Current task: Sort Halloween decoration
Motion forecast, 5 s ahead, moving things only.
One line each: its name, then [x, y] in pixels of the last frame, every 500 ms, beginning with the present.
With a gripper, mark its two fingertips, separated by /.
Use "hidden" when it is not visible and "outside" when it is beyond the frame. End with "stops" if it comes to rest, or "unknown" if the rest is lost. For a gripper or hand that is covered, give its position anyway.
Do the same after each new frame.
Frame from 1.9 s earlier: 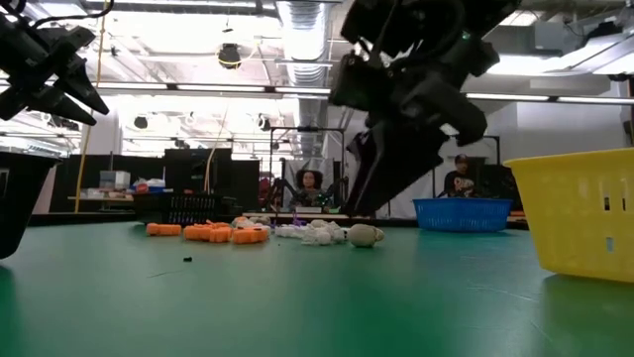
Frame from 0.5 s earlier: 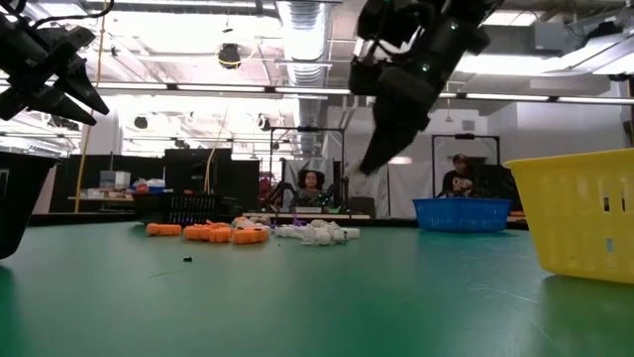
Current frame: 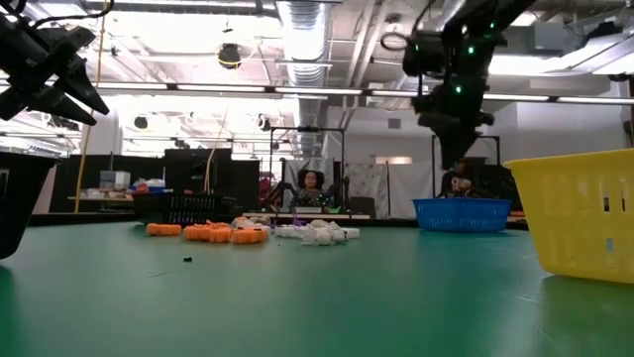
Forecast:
robot's right gripper: [445, 170]/[450, 169] [439, 189]/[453, 187] [334, 137]/[349, 146] [262, 163]/[278, 170] [246, 196]/[264, 199] [259, 210]/[277, 212] [252, 206]/[270, 209] [248, 224]/[266, 226] [257, 230]/[263, 231] [253, 211]/[260, 213] [334, 168]/[341, 168]

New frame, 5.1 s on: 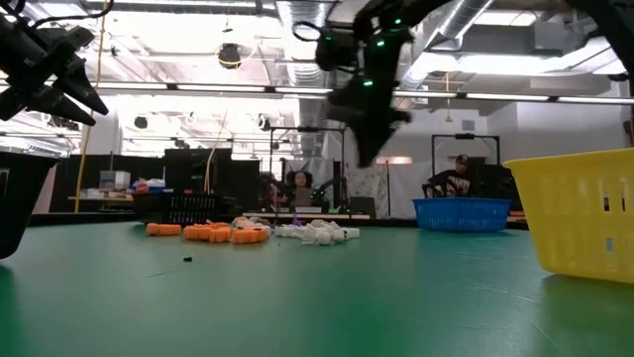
robot's right gripper: [363, 166]/[369, 165] [452, 183]/[457, 182] [441, 191]/[457, 190] [309, 127]/[320, 134] [250, 175]/[260, 179] [249, 209]/[257, 211] [247, 233]/[256, 234] [253, 235]/[260, 236] [268, 188]/[275, 191] [399, 183]/[406, 181] [451, 194]/[460, 192]

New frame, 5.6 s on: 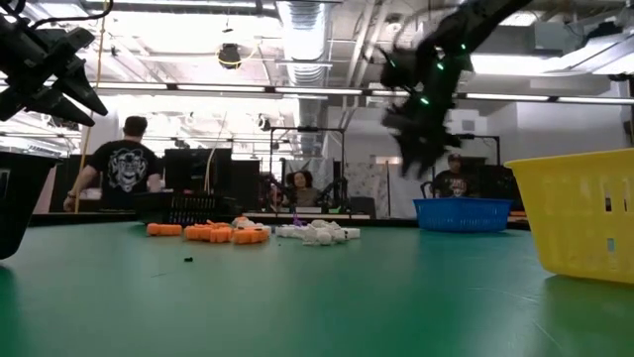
robot's right gripper: [396, 177]/[412, 179] [279, 148]/[291, 155] [225, 185]/[241, 189] [226, 223]/[243, 226] [237, 236]/[246, 237] [243, 184]/[251, 187] [356, 121]/[361, 122] [458, 174]/[465, 173] [443, 187]/[461, 189] [344, 118]/[350, 131] [310, 192]/[317, 200]

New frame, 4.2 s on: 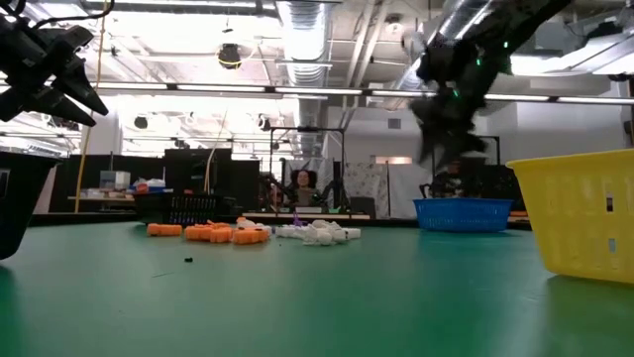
beige toy skull: [319, 227] [319, 227] [319, 227] [323, 227] [343, 228] [363, 229] [363, 229] [363, 229] [363, 229] [365, 228] [341, 227]
robot's right gripper: [413, 165]/[427, 173] [328, 149]/[334, 158] [308, 217]/[315, 222] [316, 234]/[322, 237] [321, 218]/[321, 219] [362, 211]/[366, 214] [351, 206]/[363, 209] [349, 208]/[362, 210] [356, 221]/[371, 224] [369, 234]/[380, 235] [375, 236]/[375, 236]

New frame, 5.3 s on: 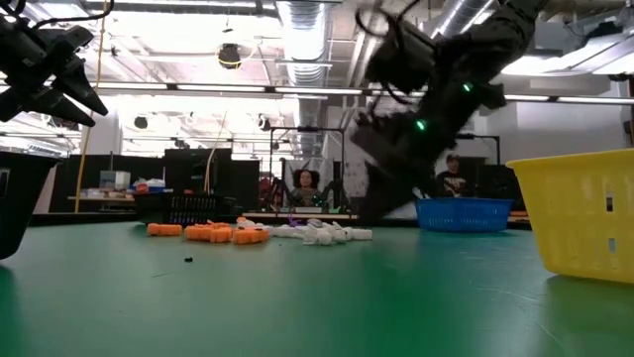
robot's right gripper: [354, 220]/[359, 222] [306, 169]/[323, 177] [293, 211]/[313, 215] [308, 248]/[324, 248] [310, 245]/[321, 246] [325, 175]/[335, 176] [420, 153]/[429, 151] [451, 185]/[465, 185] [388, 141]/[403, 155] [304, 155]/[321, 166] [272, 201]/[291, 207]

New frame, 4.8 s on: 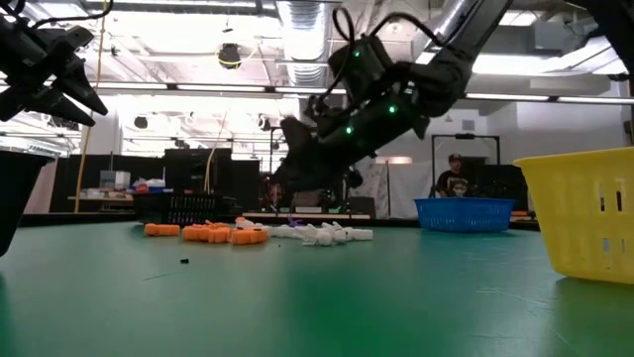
purple plastic decoration: [294, 223] [294, 223] [293, 221] [288, 211] hidden hidden hidden hidden hidden hidden hidden
robot's right gripper: [271, 181]/[290, 189] [275, 229]/[296, 235] [291, 234]/[295, 235] [284, 204]/[284, 204] [272, 142]/[273, 143] [208, 126]/[209, 126] [186, 153]/[187, 154] [186, 142]/[196, 151] [288, 42]/[290, 51] [304, 111]/[307, 118] [254, 181]/[263, 186]

